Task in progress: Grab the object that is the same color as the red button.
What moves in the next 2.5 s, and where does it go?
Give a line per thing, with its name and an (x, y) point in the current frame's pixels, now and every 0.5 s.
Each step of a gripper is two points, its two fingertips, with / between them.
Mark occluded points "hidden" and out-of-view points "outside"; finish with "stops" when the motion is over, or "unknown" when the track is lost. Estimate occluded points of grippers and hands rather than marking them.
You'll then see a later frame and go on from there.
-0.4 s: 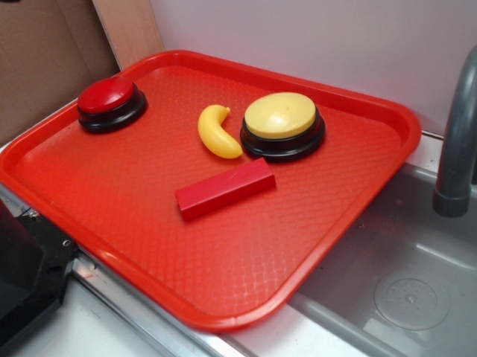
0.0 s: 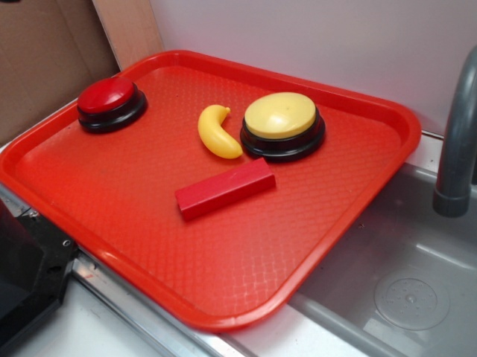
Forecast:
red rectangular block: (226, 189) (226, 189) (226, 189) (226, 189) (211, 160) (197, 131)
black robot gripper: outside (119, 94)/(97, 73) (185, 167)/(162, 136) (229, 224)/(205, 180) (212, 197)/(198, 162) (192, 163)/(186, 140)

